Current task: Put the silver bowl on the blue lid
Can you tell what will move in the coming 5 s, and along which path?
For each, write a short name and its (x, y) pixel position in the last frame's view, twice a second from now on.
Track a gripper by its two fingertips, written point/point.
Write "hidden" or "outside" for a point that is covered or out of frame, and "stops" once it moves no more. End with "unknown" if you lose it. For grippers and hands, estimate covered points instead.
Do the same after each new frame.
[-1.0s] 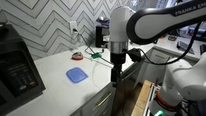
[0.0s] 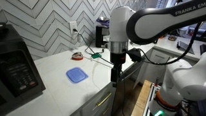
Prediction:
gripper: (118, 77)/(115, 86) (116, 62)/(109, 65) (119, 48)/(111, 47) (115, 36)/(107, 33) (115, 14)/(107, 8) (115, 14)/(106, 8) (121, 10)/(114, 5) (120, 15)/(112, 11) (117, 14)/(110, 10) (115, 18)/(107, 14) (111, 21)/(106, 18)

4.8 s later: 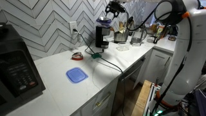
silver bowl: (103, 19) (102, 19) (102, 20) (103, 15) (102, 14) (102, 24) (105, 33) (99, 44) (88, 56) (82, 56) (81, 56)
gripper: (112, 20)/(106, 17) (109, 21)/(105, 19) (107, 20)/(107, 20) (110, 16)/(110, 16) (109, 12)/(109, 12) (109, 22)/(108, 22) (112, 30)/(112, 30) (112, 41)/(112, 41) (94, 51)/(94, 51) (91, 52)/(91, 52) (87, 51)/(87, 51)

